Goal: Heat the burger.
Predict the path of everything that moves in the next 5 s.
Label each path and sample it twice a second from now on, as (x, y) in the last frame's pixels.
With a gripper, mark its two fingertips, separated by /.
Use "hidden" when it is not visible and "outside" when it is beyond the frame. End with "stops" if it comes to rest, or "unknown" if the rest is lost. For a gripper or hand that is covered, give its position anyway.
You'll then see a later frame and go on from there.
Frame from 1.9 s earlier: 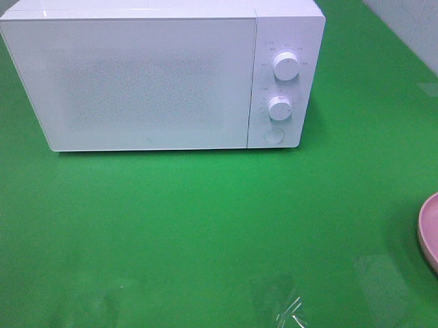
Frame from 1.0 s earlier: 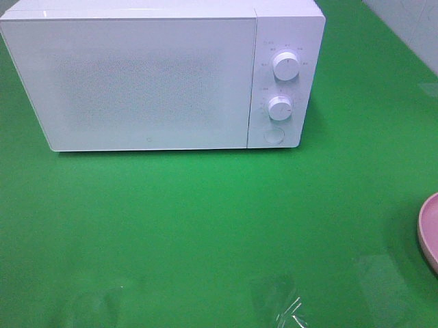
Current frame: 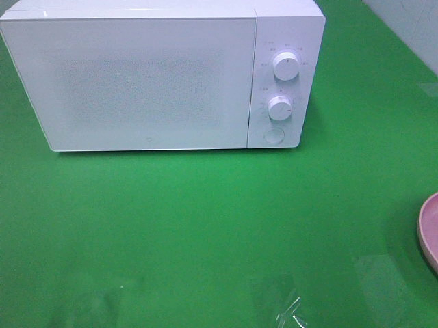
black robot gripper: outside outside outside (383, 102)/(389, 100) (329, 120)/(334, 118) (295, 116)/(301, 115) (299, 113)/(304, 114) (311, 121)/(313, 127) (295, 132)/(297, 137) (281, 142)/(282, 146) (274, 142)/(275, 147)

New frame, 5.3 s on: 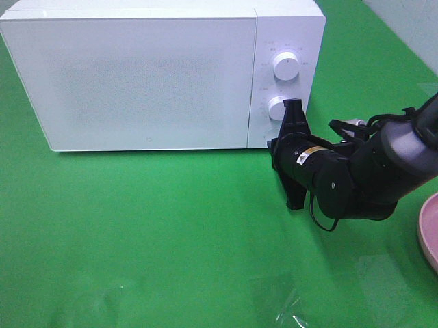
white microwave door: (139, 83) (139, 83) (139, 83) (139, 83) (132, 98) (103, 134) (67, 161) (55, 167) stops
black robot gripper: (270, 142)/(270, 147) (274, 131)/(275, 136) (273, 133)/(274, 137) (272, 132)/(272, 137) (270, 132)/(270, 137) (268, 133)/(269, 137) (269, 132)/(270, 137) (268, 136)/(269, 141) (269, 155)/(271, 159) (291, 186)/(295, 189) (327, 224)/(333, 226)

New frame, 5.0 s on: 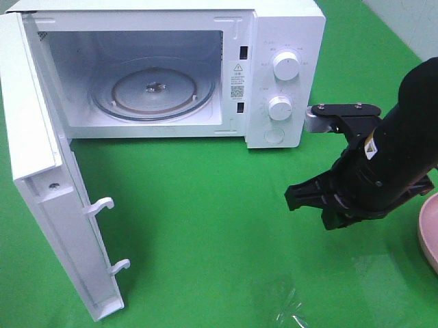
black robot gripper: (327, 224)/(333, 226) (368, 219)/(378, 219) (394, 218)/(417, 212) (408, 232)/(437, 224) (398, 252)/(435, 240) (398, 259)/(435, 246) (411, 259)/(434, 249) (424, 258)/(433, 251) (436, 263)/(437, 256) (437, 256)/(437, 251) (437, 256)/(437, 251)

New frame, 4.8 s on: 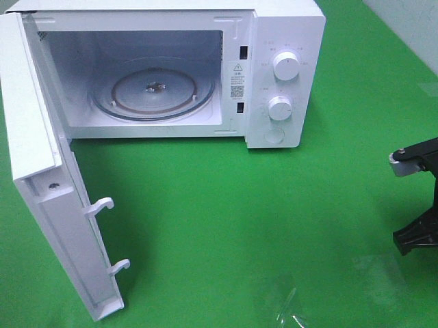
pink plate: hidden hidden hidden hidden (413, 197) (388, 191) (353, 180) (322, 177) (303, 178) (285, 179) (270, 177)
burger: hidden hidden hidden hidden (422, 176) (392, 163) (348, 145) (307, 141) (284, 145) (261, 150) (244, 150)
black robot gripper: (437, 254)/(437, 249) (437, 260)/(437, 254) (437, 256)/(437, 249) (436, 248)/(437, 240) (428, 243)/(430, 233) (408, 235)/(410, 225) (378, 221)/(379, 210) (350, 214)/(352, 204) (338, 212)/(340, 202) (326, 209)/(328, 200) (317, 205)/(318, 195)

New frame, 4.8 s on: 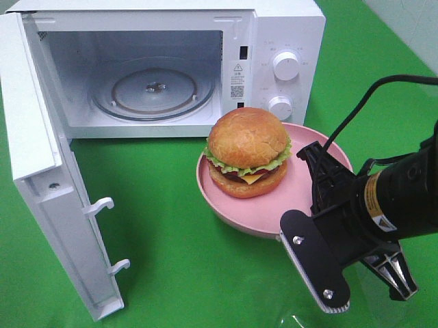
pink plate: (274, 179) (264, 173) (254, 167) (239, 161) (208, 151) (185, 135) (173, 130) (160, 118) (152, 102) (148, 96) (147, 86)
burger: (248, 152) (239, 146) (230, 140) (217, 134) (188, 125) (169, 109) (158, 106) (147, 95) (140, 78) (137, 73) (136, 64)
black robot gripper: (319, 208)/(320, 198) (313, 200)/(315, 190) (308, 192)/(309, 183) (296, 182)/(297, 174) (261, 168)/(263, 159) (232, 150)/(233, 141) (211, 144)/(212, 135) (190, 132)/(191, 124) (176, 116)/(178, 108) (168, 111)/(170, 103) (160, 103)/(162, 94)

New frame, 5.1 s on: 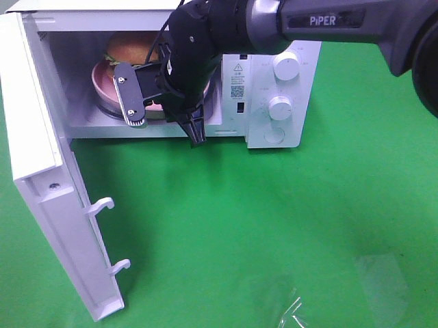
pink plate: (147, 83) (155, 90) stops
black robot gripper: (159, 100)/(160, 92) (163, 103)/(164, 96) (158, 105)/(161, 86) (168, 116)/(168, 87) (192, 128)/(194, 93) (216, 141)/(220, 99) (241, 154)/(255, 111) (289, 190)/(328, 171) (339, 205)/(380, 222) outside outside

